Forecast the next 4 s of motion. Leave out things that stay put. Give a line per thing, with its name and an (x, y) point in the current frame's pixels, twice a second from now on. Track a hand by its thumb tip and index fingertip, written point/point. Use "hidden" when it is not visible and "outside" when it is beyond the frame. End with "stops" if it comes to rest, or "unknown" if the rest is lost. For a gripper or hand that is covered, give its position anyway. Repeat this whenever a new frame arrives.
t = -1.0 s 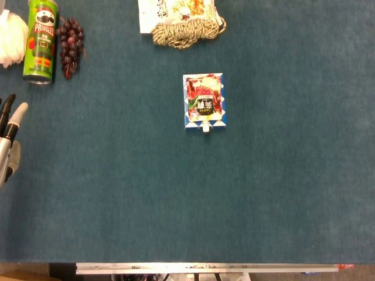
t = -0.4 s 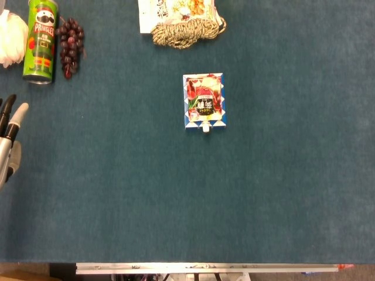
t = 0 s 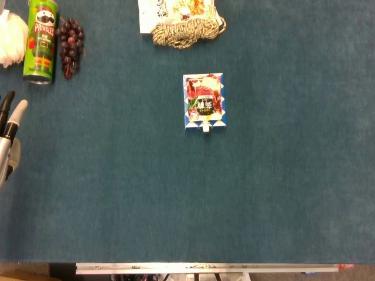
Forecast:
left robot hand: (15, 140)/(25, 102) (14, 143)/(27, 102) (15, 145)/(28, 102) (18, 146)/(32, 104) (26, 150)/(43, 109) (46, 163)/(72, 124) (57, 193)/(96, 154) (56, 199)/(97, 161) (56, 197)/(96, 159)
right robot hand: outside outside outside outside outside (339, 167)/(298, 138) (311, 203)/(262, 186) (308, 211)/(259, 198) (309, 211)/(260, 197)

